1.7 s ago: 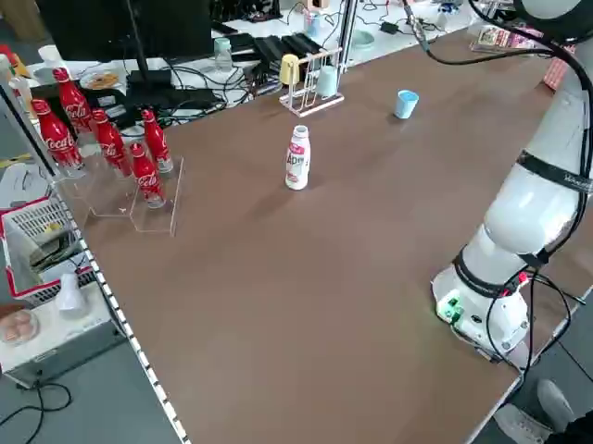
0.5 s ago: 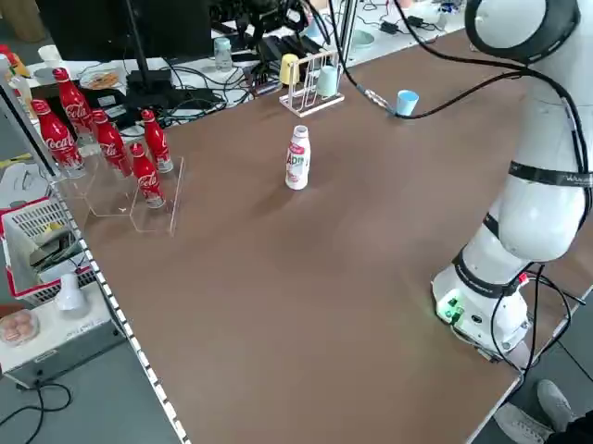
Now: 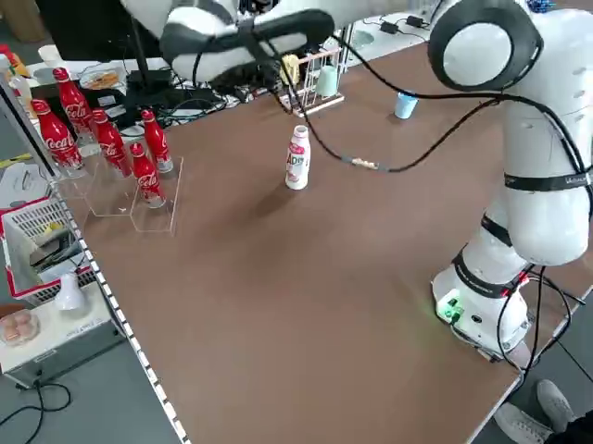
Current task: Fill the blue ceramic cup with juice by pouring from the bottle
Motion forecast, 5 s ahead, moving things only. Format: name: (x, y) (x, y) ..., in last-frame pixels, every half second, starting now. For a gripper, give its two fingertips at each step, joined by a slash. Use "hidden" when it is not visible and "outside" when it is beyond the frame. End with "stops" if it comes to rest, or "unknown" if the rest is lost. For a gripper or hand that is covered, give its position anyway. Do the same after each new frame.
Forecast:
white juice bottle with pink label: (297, 159) (297, 159) (297, 159) (297, 159) (297, 159) (298, 159) (299, 158) (300, 157) (304, 149) (309, 142) (315, 132)
robot's left gripper: (275, 91)/(244, 97) (271, 133)/(245, 124) (282, 160)/(260, 148) (289, 171)/(268, 156) (296, 170)/(276, 154) (303, 168)/(284, 153) (312, 170)/(293, 156) (314, 168)/(298, 155) (315, 165)/(301, 154) (315, 159)/(304, 150) (326, 133)/(316, 125)
robot's right gripper: (462, 30)/(474, 37) (431, 77)/(446, 83) (420, 80)/(435, 89) (409, 87)/(423, 97) (405, 91)/(418, 100) (403, 94)/(416, 104) (403, 100)/(417, 110) (403, 103)/(417, 113) (403, 106)/(418, 116) stops

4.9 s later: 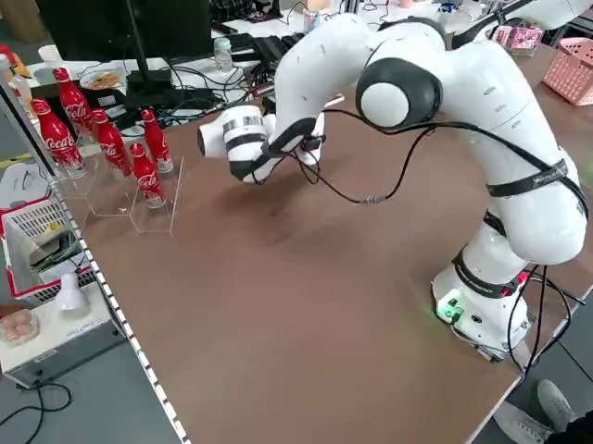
white juice bottle with pink label: (312, 136) (327, 115) (341, 93) (355, 90) (370, 86) (377, 87) (381, 92) (385, 95) stops
robot's left gripper: (323, 138)/(313, 130) (335, 119)/(325, 112) (352, 95)/(341, 90) (369, 85)/(357, 81) (379, 86)/(366, 83) (382, 88)/(369, 84) (387, 97)/(375, 92) (389, 104)/(378, 98) (389, 102)/(377, 96) (389, 106)/(377, 100) (383, 106)/(371, 99)

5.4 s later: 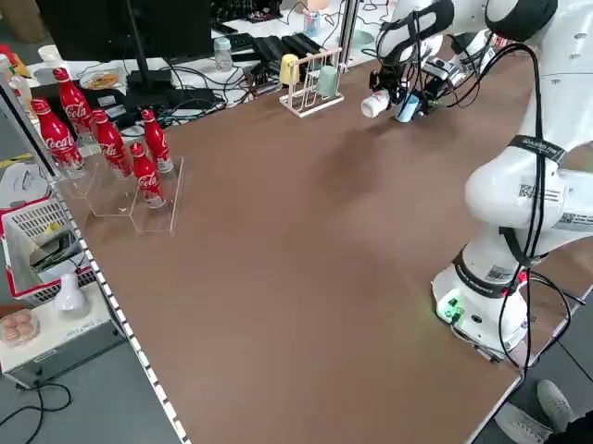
white juice bottle with pink label: (385, 99) (387, 101) (387, 102) (387, 101) (387, 101) (388, 101) (388, 99) (381, 92) (374, 85) (365, 80) (345, 84)
robot's left gripper: (386, 109)/(374, 102) (389, 113)/(377, 105) (388, 114)/(376, 106) (387, 113)/(376, 104) (387, 113)/(376, 104) (389, 112)/(377, 104) (391, 111)/(378, 104) (390, 108)/(377, 103) (391, 89)/(376, 85) (377, 81)/(362, 79) (369, 81)/(357, 77)

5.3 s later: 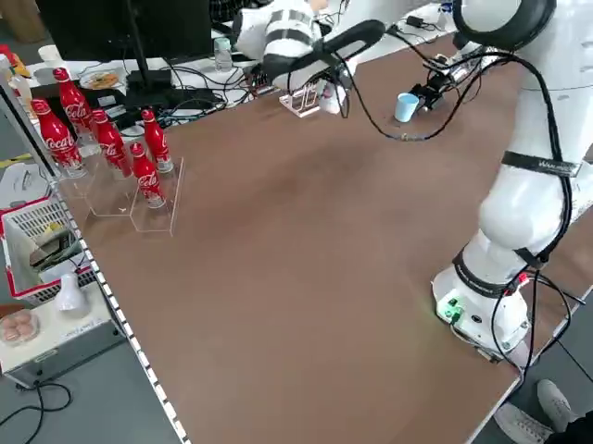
white juice bottle with pink label: (334, 87) (307, 104) (300, 123) (294, 143) (296, 149) stops
robot's left gripper: (352, 86)/(339, 80) (322, 102)/(310, 95) (315, 130)/(302, 123) (311, 150)/(298, 141) (305, 159)/(292, 149) (308, 156)/(295, 147) (310, 155)/(295, 144) (310, 158)/(290, 142) (304, 160)/(284, 143) (292, 158)/(274, 140) (284, 117)/(264, 104)
robot's right gripper: (405, 106)/(417, 113) (413, 79)/(425, 86) (425, 55)/(438, 64) (437, 34)/(442, 42) (457, 12)/(452, 17) outside outside outside outside stops

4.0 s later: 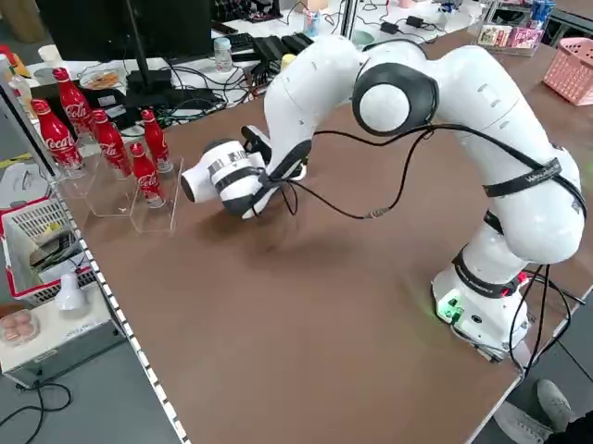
robot's left gripper: (304, 160)/(284, 143) (292, 158)/(274, 140) (284, 117)/(264, 104) (301, 79)/(280, 70) (310, 56)/(284, 50) (326, 48)/(294, 47) (332, 26)/(301, 27) (342, 10)/(311, 14) outside/(314, 0) (338, 3)/(308, 11) (335, 0)/(304, 6)

